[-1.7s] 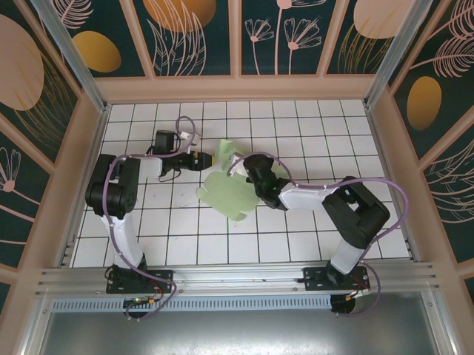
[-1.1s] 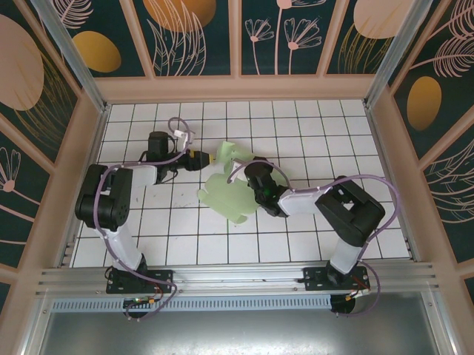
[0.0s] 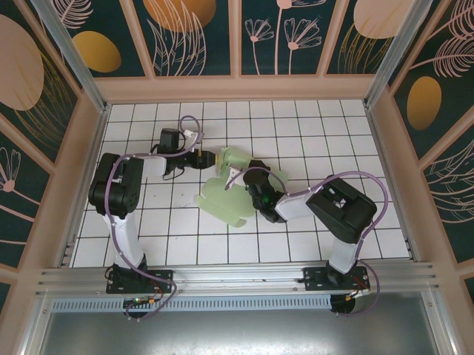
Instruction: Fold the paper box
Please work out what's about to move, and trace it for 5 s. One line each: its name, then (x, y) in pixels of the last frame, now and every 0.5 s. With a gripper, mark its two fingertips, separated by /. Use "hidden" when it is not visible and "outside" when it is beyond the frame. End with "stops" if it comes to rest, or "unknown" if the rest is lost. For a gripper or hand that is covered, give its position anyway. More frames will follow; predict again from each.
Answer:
light green paper box: (240, 186) (239, 184) (237, 183) (235, 183) (233, 186) (230, 188) (229, 186) (228, 181) (226, 177) stops
robot's left gripper: (209, 157)/(217, 159) (215, 162)/(223, 164) (218, 162)/(225, 164) (218, 160)/(226, 162) (216, 157)/(225, 160) (216, 158)/(225, 161) (210, 149)/(221, 152) (193, 138)/(209, 142) (194, 142)/(210, 145) (195, 144)/(211, 147) (195, 145)/(212, 148)

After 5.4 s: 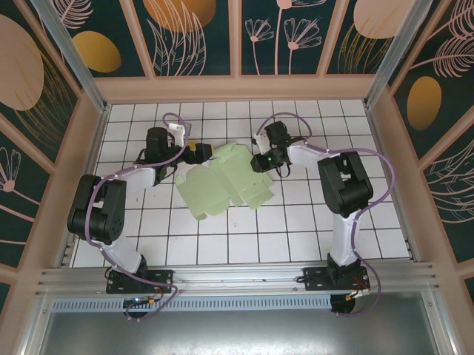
light green paper box: (224, 180) (226, 178) (230, 178) (244, 181) (250, 172) (251, 167) (248, 171) (245, 175) stops
robot's left gripper: (196, 145)/(212, 147) (197, 146)/(213, 148) (191, 136)/(209, 137) (177, 134)/(198, 134) (179, 133)/(200, 134) (185, 137)/(204, 140) (191, 143)/(208, 148) (205, 145)/(218, 150) (215, 149)/(225, 154) (220, 151)/(229, 157) (221, 152)/(228, 156)
robot's right gripper: (254, 167)/(258, 165) (257, 166)/(257, 166) (257, 160)/(257, 160) (267, 157)/(267, 157) (264, 148)/(264, 148) (260, 146)/(260, 145) (256, 151)/(256, 150) stops

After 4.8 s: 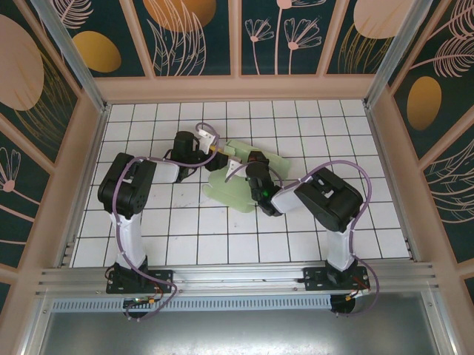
light green paper box: (245, 175) (241, 174) (240, 173) (238, 172) (240, 172) (240, 172) (238, 173) (237, 174) (237, 174) (236, 176) (233, 175)
robot's right gripper: (255, 151)/(255, 151) (250, 151)/(250, 150) (250, 151)/(250, 151) (247, 154)/(248, 150) (235, 164)/(244, 149) (244, 130)/(259, 125) (237, 145)/(246, 145) (236, 150)/(244, 150) (236, 149)/(244, 150) (235, 147)/(243, 148) (234, 149)/(240, 150)

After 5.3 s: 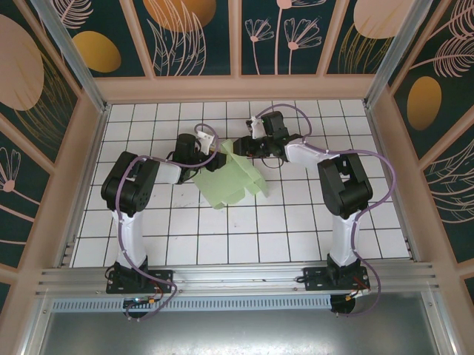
light green paper box: (230, 175) (228, 175) (230, 175) (233, 176) (231, 181) (231, 182) (230, 183) (231, 182) (234, 169) (236, 158) (236, 156)
robot's left gripper: (221, 154)/(227, 156) (224, 152)/(228, 154) (226, 155)/(226, 156) (220, 156)/(220, 157) (217, 161)/(218, 161) (216, 161)/(218, 162) (217, 162)/(220, 164) (220, 164)/(220, 164) (221, 153)/(221, 153) (225, 143)/(226, 143) (226, 142)/(226, 142)
robot's right gripper: (232, 150)/(239, 151) (232, 150)/(239, 151) (233, 147)/(241, 149) (233, 147)/(241, 149) (225, 151)/(233, 152) (221, 152)/(230, 153) (220, 156)/(228, 157) (229, 153)/(239, 155) (277, 133)/(287, 136) (272, 150)/(280, 153) (253, 147)/(259, 148)

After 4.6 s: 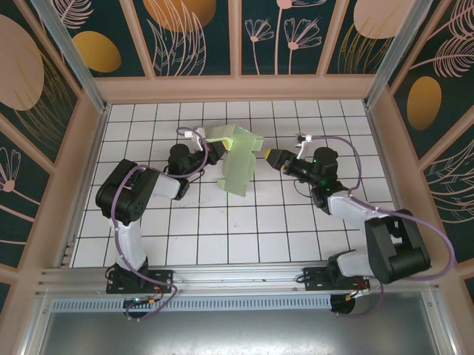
light green paper box: (236, 156) (236, 156) (236, 156) (236, 156) (236, 155) (234, 154) (228, 150) stops
robot's left gripper: (226, 142)/(226, 142) (226, 142)/(226, 142) (225, 142)/(226, 142) (223, 144)/(223, 144) (223, 144)/(223, 144) (221, 144)/(221, 144) (206, 141)/(206, 141) (200, 141)/(200, 141) stops
robot's right gripper: (266, 152)/(273, 154) (253, 147)/(258, 148) (251, 145)/(255, 146) (252, 146)/(252, 146) (251, 146)/(252, 147) (257, 137)/(266, 141) (238, 122)/(251, 123) (213, 120)/(225, 119) (218, 122)/(221, 122) (216, 122)/(222, 123) (219, 128)/(231, 127)

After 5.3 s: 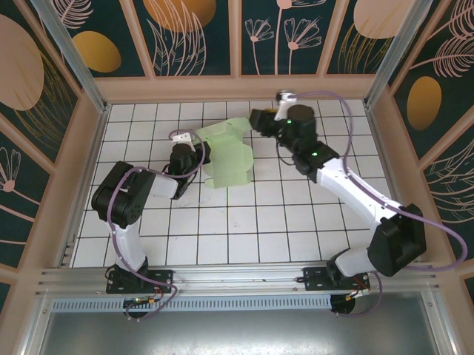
light green paper box: (227, 151) (232, 152) (233, 150) (234, 149) (236, 147) (237, 145) stops
robot's left gripper: (206, 144)/(206, 144) (215, 140)/(215, 140) (216, 138)/(216, 138) (216, 141)/(217, 141) (216, 143)/(216, 143) (215, 145)/(216, 145) (217, 142)/(218, 142) stops
robot's right gripper: (252, 112)/(264, 112) (252, 124)/(259, 123) (236, 135)/(242, 133) (235, 132)/(242, 128) (236, 129)/(241, 126) (239, 126)/(242, 122) (242, 118)/(243, 118) (241, 122)/(246, 117) (245, 115)/(246, 114) (245, 113)/(245, 112) (241, 115)/(246, 110)

